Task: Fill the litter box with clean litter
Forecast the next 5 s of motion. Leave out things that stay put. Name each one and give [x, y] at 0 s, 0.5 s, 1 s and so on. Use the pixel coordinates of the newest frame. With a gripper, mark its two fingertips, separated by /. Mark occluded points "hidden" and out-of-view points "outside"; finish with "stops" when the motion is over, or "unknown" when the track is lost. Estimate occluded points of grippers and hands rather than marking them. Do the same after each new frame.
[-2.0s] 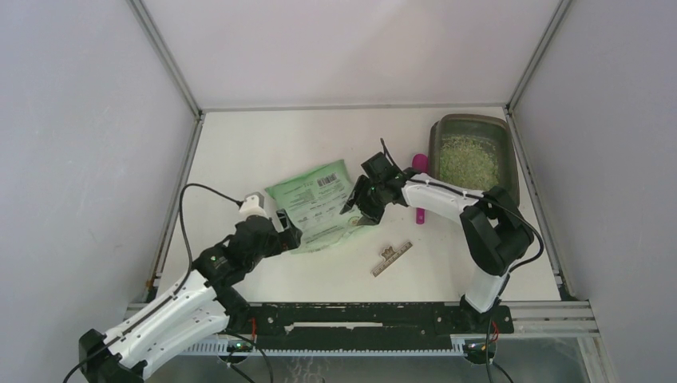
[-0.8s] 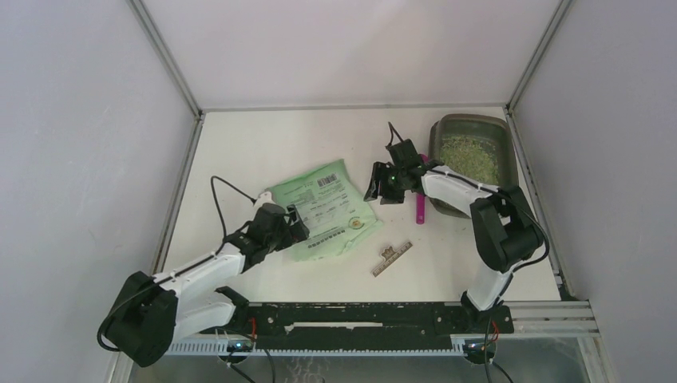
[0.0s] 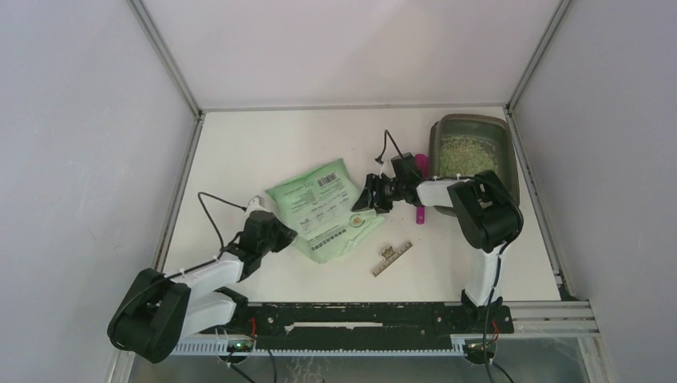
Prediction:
green litter bag: [324, 211] [329, 211] [336, 212] [338, 215] [340, 211] [341, 209] stops
robot's left gripper: [295, 232]/[295, 232] [287, 219]/[287, 218] [279, 217]/[289, 211] [272, 215]/[287, 217] [268, 216]/[289, 224] [273, 221]/[296, 237] [291, 213]/[311, 230] [311, 225]/[311, 225] [298, 218]/[298, 218] stops
robot's right gripper: [353, 209]/[362, 212] [358, 202]/[358, 202] [355, 184]/[355, 184] [356, 188]/[356, 188] [359, 179]/[359, 179] [359, 177]/[359, 177] [358, 176]/[358, 176] [356, 174]/[356, 174] [355, 177]/[355, 177] [358, 173]/[360, 184] [354, 175]/[356, 189]

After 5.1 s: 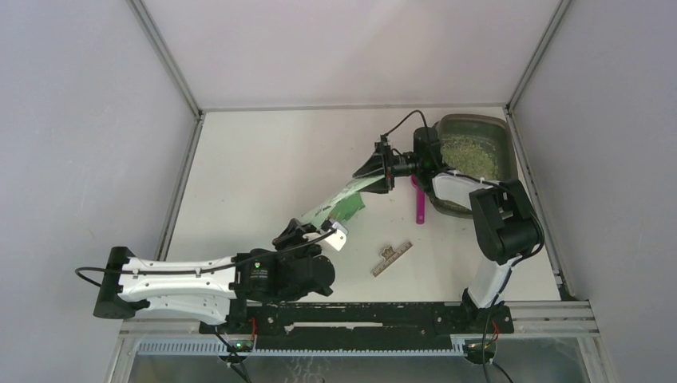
robot's left gripper: [295, 219]/[295, 219] [296, 223]/[296, 223] [286, 221]/[291, 225] [290, 213]/[307, 224] [294, 201]/[317, 212] [303, 204]/[324, 215] [308, 206]/[310, 207] [306, 205]/[307, 205] [302, 204]/[303, 204] [308, 205]/[309, 205] [311, 207]/[311, 207]
robot's right gripper: [353, 176]/[354, 188] [351, 171]/[351, 171] [349, 171]/[349, 171] [347, 166]/[347, 166] [348, 167]/[348, 167] [346, 164]/[346, 164] [346, 164]/[346, 164] [358, 152]/[363, 163] [366, 176]/[386, 186] [356, 156]/[376, 177] [341, 159]/[364, 180]

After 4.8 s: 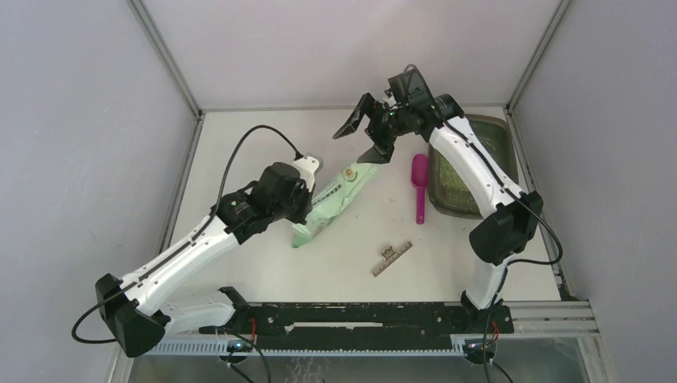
robot's left gripper: [310, 206]/[311, 207] [312, 208]/[313, 208] [313, 208]/[314, 209] [314, 209]/[315, 209] [315, 209]/[316, 209] [316, 209]/[316, 210] [316, 209]/[317, 209] [317, 209]/[318, 209] [319, 212]/[323, 215] [314, 215]/[314, 215] [312, 213]/[312, 213]
robot's right gripper: [338, 138]/[359, 159] [344, 168]/[367, 188] [342, 174]/[360, 188] [341, 166]/[365, 184] [343, 180]/[370, 197] [343, 180]/[368, 196] [338, 179]/[361, 193] [342, 185]/[344, 186] [343, 185]/[343, 185] [333, 176]/[350, 187] [380, 174]/[402, 186]

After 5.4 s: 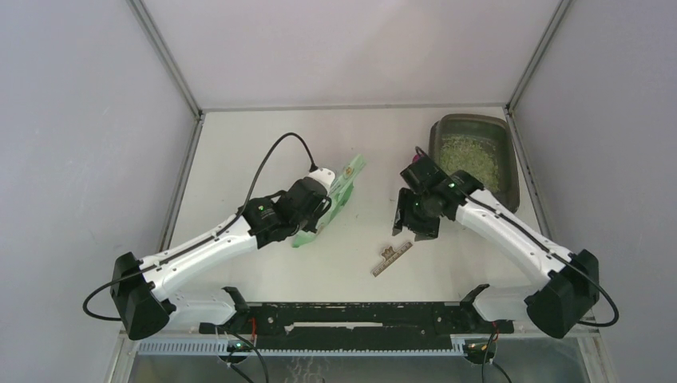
green litter bag: [329, 202] [331, 202] [332, 201] [332, 201] [331, 201] [333, 202] [339, 207] [344, 214] [343, 223] [348, 233] [347, 233]
beige bag clip: [391, 257] [391, 257] [391, 257] [392, 258] [395, 259] [395, 252] [390, 233] [380, 226] [383, 227] [394, 236] [389, 233]
robot's left gripper: [312, 213]/[312, 213] [313, 214]/[316, 216] [314, 215]/[318, 217] [316, 214]/[316, 214] [315, 214]/[315, 214] [315, 215]/[315, 215] [325, 227]/[325, 227] [331, 236]/[332, 237] [344, 257]/[347, 259] [350, 270]/[354, 273] [353, 271]/[357, 274]
robot's right gripper: [395, 233]/[415, 238] [383, 242]/[405, 245] [383, 245]/[403, 247] [384, 245]/[402, 247] [388, 252]/[400, 253] [400, 253]/[400, 253] [394, 228]/[394, 228] [385, 230]/[385, 230] [383, 227]/[383, 227] [400, 240]/[400, 240] [396, 233]/[396, 233]

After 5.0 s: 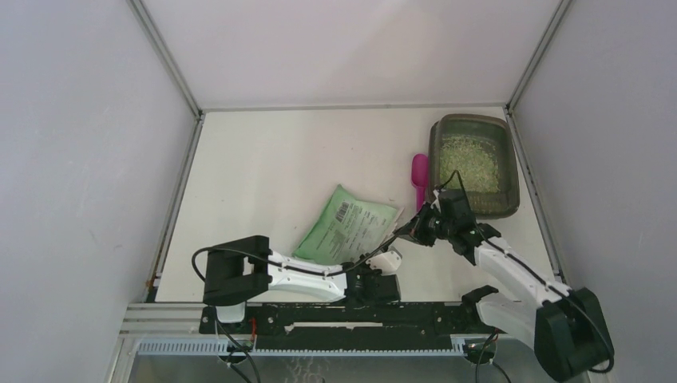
beige bag clip: [389, 233] [389, 236] [391, 241] [396, 239] [395, 233] [388, 230] [379, 239] [370, 249] [364, 254] [366, 250] [369, 247]
robot's left gripper: [353, 270]/[357, 274] [361, 279]/[366, 285] [375, 286]/[377, 288] [374, 290]/[374, 290] [362, 272]/[366, 276] [352, 251]/[365, 266] [365, 256]/[366, 271] [366, 258]/[366, 264] [363, 259]/[363, 260] [367, 253]/[367, 253] [372, 250]/[371, 250]
robot's right gripper: [396, 233]/[396, 233] [396, 238]/[396, 238] [397, 241]/[397, 241] [403, 242]/[403, 242] [407, 227]/[407, 227] [396, 234]/[396, 234] [379, 255]/[379, 255] [374, 256]/[374, 256] [374, 255]/[376, 250] [385, 248]/[387, 243] [378, 244]/[382, 243]

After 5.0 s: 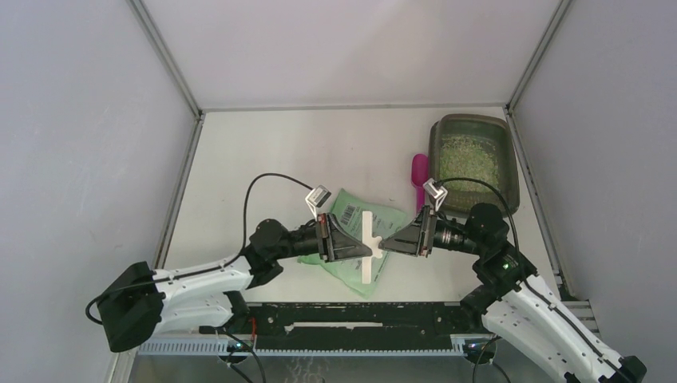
beige bag clip: [369, 246] [370, 246] [369, 246] [380, 250] [393, 255] [396, 253] [392, 253] [387, 251] stops
robot's left gripper: [372, 250]/[372, 250] [374, 250]/[374, 250] [373, 249]/[372, 249] [350, 243]/[353, 243] [333, 258]/[342, 259] [300, 224]/[309, 223] [304, 221]/[310, 221] [308, 228]/[311, 228] [315, 230]/[316, 230] [319, 230]/[320, 230] [320, 232]/[324, 232]
robot's right gripper: [378, 244]/[381, 244] [377, 245]/[379, 245] [378, 244]/[378, 244] [395, 234]/[395, 234] [405, 256]/[405, 256] [405, 256]/[405, 256] [400, 255]/[400, 255] [396, 252]/[396, 252] [391, 251]/[391, 251] [390, 250]/[390, 250] [383, 247]/[393, 256]

